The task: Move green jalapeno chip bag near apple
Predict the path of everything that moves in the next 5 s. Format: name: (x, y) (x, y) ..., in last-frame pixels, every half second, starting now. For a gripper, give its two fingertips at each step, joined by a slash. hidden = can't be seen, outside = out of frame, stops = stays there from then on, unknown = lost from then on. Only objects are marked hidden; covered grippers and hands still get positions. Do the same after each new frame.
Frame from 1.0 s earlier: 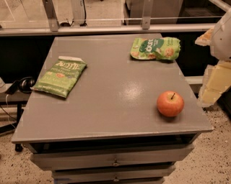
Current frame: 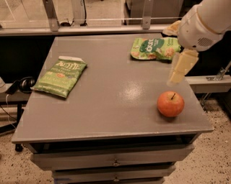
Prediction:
green jalapeno chip bag: (61, 77) (61, 77) (61, 77) (61, 77) (61, 77) (61, 77) (60, 75) (63, 74) (70, 71) (85, 61) (100, 54)
robot gripper: (163, 32)/(171, 84) (129, 32)/(135, 79) (100, 36)/(100, 80) (85, 45)/(80, 83) (77, 52)/(70, 83) (72, 58)/(64, 82) (68, 65)/(62, 80) (68, 69)/(66, 75) (73, 65)/(73, 69) (86, 52)/(86, 55) (100, 43)/(101, 47)

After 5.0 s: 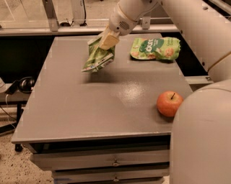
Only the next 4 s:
green jalapeno chip bag: (100, 54) (119, 53) (133, 55) (145, 58) (155, 62) (159, 68) (160, 72) (160, 76) (161, 79)
robot gripper: (100, 43)/(101, 47) (119, 44)/(120, 48) (134, 46)/(136, 50) (147, 50)/(149, 54) (157, 54)/(159, 58) (160, 60)/(162, 64) (161, 60)/(167, 71) (160, 57)/(172, 79) (158, 55)/(177, 87)

